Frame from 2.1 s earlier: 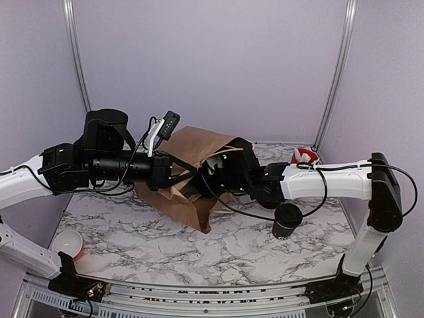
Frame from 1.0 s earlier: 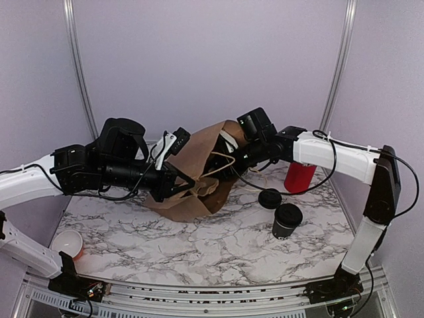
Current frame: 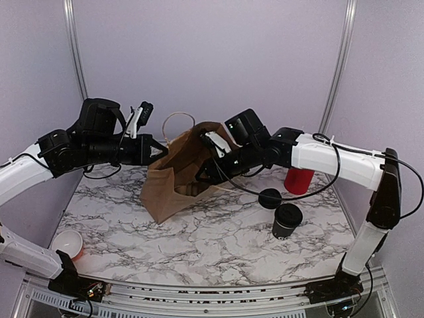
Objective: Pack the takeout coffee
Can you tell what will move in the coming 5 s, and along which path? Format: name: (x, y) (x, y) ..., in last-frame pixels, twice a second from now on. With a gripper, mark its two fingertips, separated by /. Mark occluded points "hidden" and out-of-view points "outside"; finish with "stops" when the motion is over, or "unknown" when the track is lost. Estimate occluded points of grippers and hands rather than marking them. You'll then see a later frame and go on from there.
brown paper bag: (184, 172) (166, 169) (155, 166) (149, 170) stops
robot's left gripper: (167, 152)/(167, 152) (155, 146)/(155, 146) (132, 144)/(132, 144) (124, 150)/(130, 143) (103, 146)/(121, 131) (82, 146)/(102, 131) (80, 165)/(100, 150) (79, 167)/(100, 153) (80, 167)/(101, 153) (83, 170)/(104, 156) (83, 174)/(104, 160)
robot's right gripper: (197, 178)/(206, 174) (200, 127)/(211, 122) (206, 120)/(225, 113) (206, 130)/(225, 123) (209, 143)/(229, 136) (215, 157)/(236, 149) (237, 168)/(258, 162) (267, 191)/(289, 187) (275, 202)/(297, 197) (278, 205)/(301, 200) (277, 204)/(302, 199)

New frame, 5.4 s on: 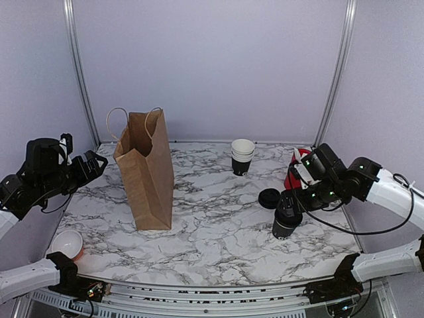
brown paper bag: (147, 170) (147, 170) (147, 170) (147, 170) (147, 170) (147, 170) (147, 170) (147, 170) (146, 168) (141, 163) (131, 161)
black lidded coffee cup: (286, 221) (286, 221) (287, 222) (287, 224) (286, 225) (284, 224) (280, 223) (276, 223) (271, 220) (264, 214) (251, 203)
robot's left gripper: (86, 175)/(106, 161) (88, 174)/(109, 161) (88, 174)/(109, 161) (89, 173)/(111, 161) (90, 168)/(111, 155) (87, 160)/(106, 147) (99, 150)/(113, 142) (110, 151)/(122, 145) (116, 149)/(122, 147) (117, 141)/(118, 141) (114, 133)/(115, 133)
robot's right gripper: (279, 207)/(304, 202) (279, 217)/(302, 211) (280, 218)/(301, 213) (278, 218)/(299, 212) (279, 220)/(299, 213) (277, 220)/(296, 214) (273, 216)/(292, 210) (268, 216)/(287, 210) (263, 215)/(282, 207) (257, 208)/(276, 201) (245, 197)/(264, 190)

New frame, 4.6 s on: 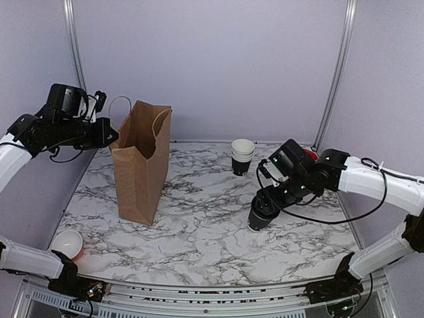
brown paper bag: (140, 162) (129, 161) (144, 167) (146, 166) (158, 168) (165, 168) (175, 169) (181, 183) (200, 185) (206, 183) (206, 173)
cardboard cup carrier: hidden hidden hidden (144, 187) (154, 187) hidden hidden hidden hidden hidden hidden
black lidded coffee cup: (263, 213) (248, 201) (239, 169) (234, 133) (204, 117) (189, 144) (195, 158) (202, 162) (213, 164) (217, 164) (210, 166)
robot's left gripper: (116, 136)/(117, 136) (117, 136)/(117, 136) (129, 146)/(129, 146) (133, 147)/(134, 147) (143, 149)/(144, 149) (150, 143)/(150, 143) (165, 147)/(166, 147) (179, 155)/(179, 155) (198, 163)/(199, 163) (199, 154)/(200, 154) (190, 151)/(190, 151)
robot's right gripper: (256, 207)/(275, 200) (244, 195)/(262, 189) (237, 165)/(256, 160) (235, 127)/(255, 123) (219, 102)/(238, 99) (191, 139)/(209, 133) (194, 154)/(212, 147) (196, 161)/(213, 154) (208, 160)/(225, 155) (209, 165)/(226, 158) (201, 170)/(219, 162)

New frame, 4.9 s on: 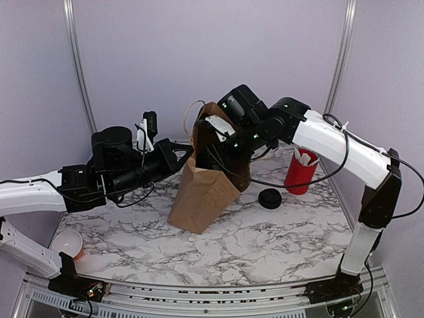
brown paper bag: (208, 172) (195, 180) (190, 181) (184, 182) (182, 183) (182, 184) (183, 184) (183, 184) (187, 179) (189, 176) (184, 178)
robot's left gripper: (192, 150)/(192, 149) (172, 154)/(173, 154) (164, 159)/(164, 158) (152, 162)/(152, 162) (149, 163)/(150, 162) (148, 163)/(148, 163) (148, 164)/(149, 164) (150, 163)/(150, 163) (155, 159)/(155, 159) (159, 159)/(159, 159) (158, 158)/(158, 157)
robot's right gripper: (201, 168)/(219, 160) (191, 182)/(208, 174) (180, 181)/(198, 173) (174, 191)/(191, 182) (171, 196)/(189, 186) (167, 200)/(187, 188) (165, 197)/(187, 184) (164, 194)/(188, 179) (166, 185)/(191, 169) (165, 173)/(190, 159) (161, 158)/(187, 145)

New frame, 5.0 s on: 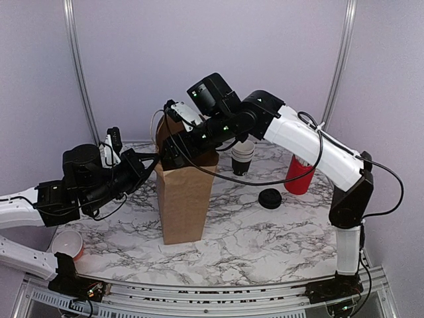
brown paper bag: (184, 178) (180, 180) (176, 180) (173, 180) (172, 180) (167, 183) stops
white wrapped straw: hidden (306, 171) (306, 171) (306, 171) (306, 171) (306, 171) (306, 171) (306, 171) (306, 171) (306, 169) (309, 162)
robot's left gripper: (158, 157)/(158, 157) (157, 157)/(157, 157) (151, 158)/(151, 157) (149, 160)/(149, 159) (147, 157)/(149, 156) (139, 158)/(144, 151) (123, 162)/(131, 152) (114, 168)/(122, 158) (108, 170)/(117, 161) (108, 170)/(117, 161) (111, 171)/(120, 163)
robot's right gripper: (162, 159)/(187, 146) (162, 140)/(187, 132) (156, 130)/(175, 126) (202, 139)/(212, 132) (268, 139)/(288, 144) (295, 146)/(318, 152) (306, 153)/(326, 157) (316, 162)/(328, 164) (311, 161)/(319, 163) (315, 159)/(319, 159) (319, 155)/(319, 155)

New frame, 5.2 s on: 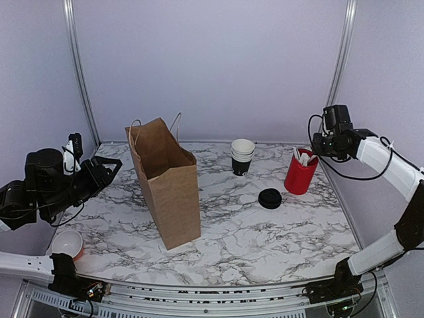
white wrapped straw: (310, 160) (313, 151) (324, 130) (314, 109) (283, 99) (250, 94) (227, 99) (209, 113) (183, 128) (173, 146) hidden
robot's right gripper: (320, 147)/(320, 147) (323, 135)/(323, 135) (334, 119)/(334, 119) (330, 96)/(330, 96) (309, 85)/(309, 85) (271, 82)/(271, 82) (260, 80)/(260, 80) (243, 91)/(243, 91) (198, 108)/(198, 108) (180, 133)/(181, 131) (172, 139)/(184, 129)

